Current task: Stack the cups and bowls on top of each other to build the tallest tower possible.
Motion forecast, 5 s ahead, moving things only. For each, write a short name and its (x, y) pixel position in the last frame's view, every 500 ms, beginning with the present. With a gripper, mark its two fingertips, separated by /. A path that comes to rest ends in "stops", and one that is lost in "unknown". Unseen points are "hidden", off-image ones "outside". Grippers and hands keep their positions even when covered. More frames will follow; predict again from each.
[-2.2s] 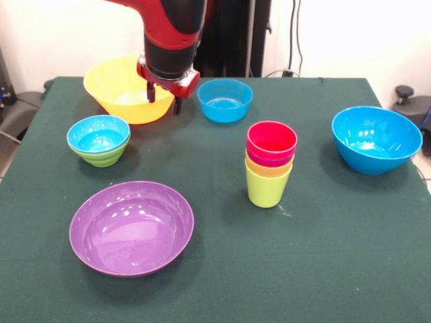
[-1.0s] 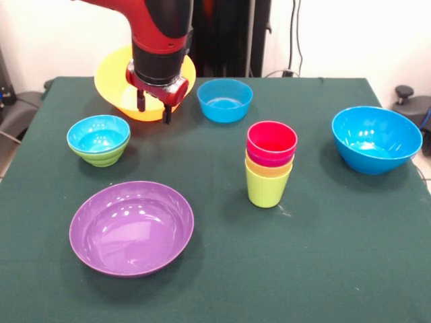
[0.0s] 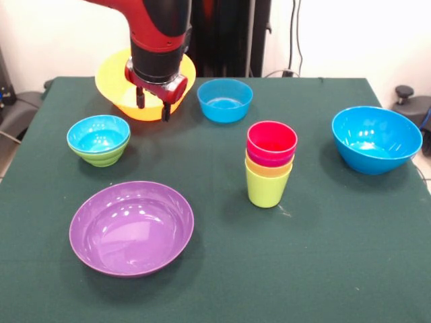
large yellow bowl: (145, 84) (146, 86) (146, 87) (146, 87) (146, 87) (146, 87) (146, 87) (146, 87) (146, 87) (138, 85) (125, 85)
gripper: (164, 120)/(146, 110) (170, 103)/(152, 93) (175, 93)/(157, 83) (175, 92)/(158, 82) (176, 94)/(159, 84) (176, 107)/(159, 98) (176, 112)/(159, 102) (176, 111)/(158, 102) (175, 113)/(157, 104) (173, 112)/(158, 105) (163, 107)/(163, 107)

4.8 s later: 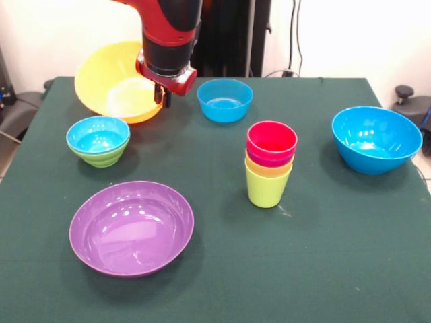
large yellow bowl: (122, 82) (130, 88) (129, 88) (127, 90) (125, 91) (126, 90) (127, 85) (128, 85) (150, 96) (145, 97) (145, 98)
gripper: (167, 109)/(162, 107) (162, 106)/(162, 106) (162, 106)/(162, 106) (160, 103)/(160, 103) (162, 95)/(162, 95) (163, 78)/(163, 78) (162, 67)/(162, 67) (163, 66)/(163, 66) (168, 70)/(158, 63) (172, 72)/(154, 60) (170, 70)/(152, 58)

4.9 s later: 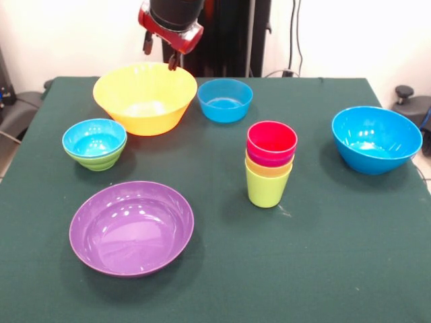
gripper: (170, 70)/(152, 58) (168, 68)/(150, 56) (176, 70)/(159, 57) (184, 91)/(170, 78) (183, 105)/(170, 92) (185, 115)/(173, 102) (180, 117)/(168, 104) (177, 116)/(166, 103) (175, 117)/(164, 104) (175, 118)/(163, 105) (175, 124)/(164, 111)

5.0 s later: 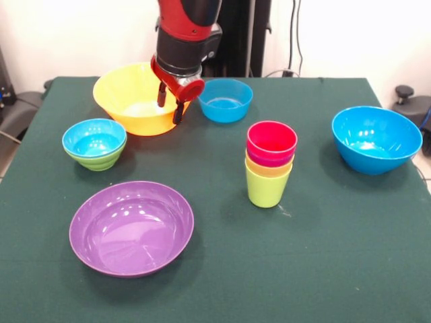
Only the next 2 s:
gripper: (175, 124)/(164, 111) (180, 131)/(169, 118) (186, 133)/(175, 121) stops

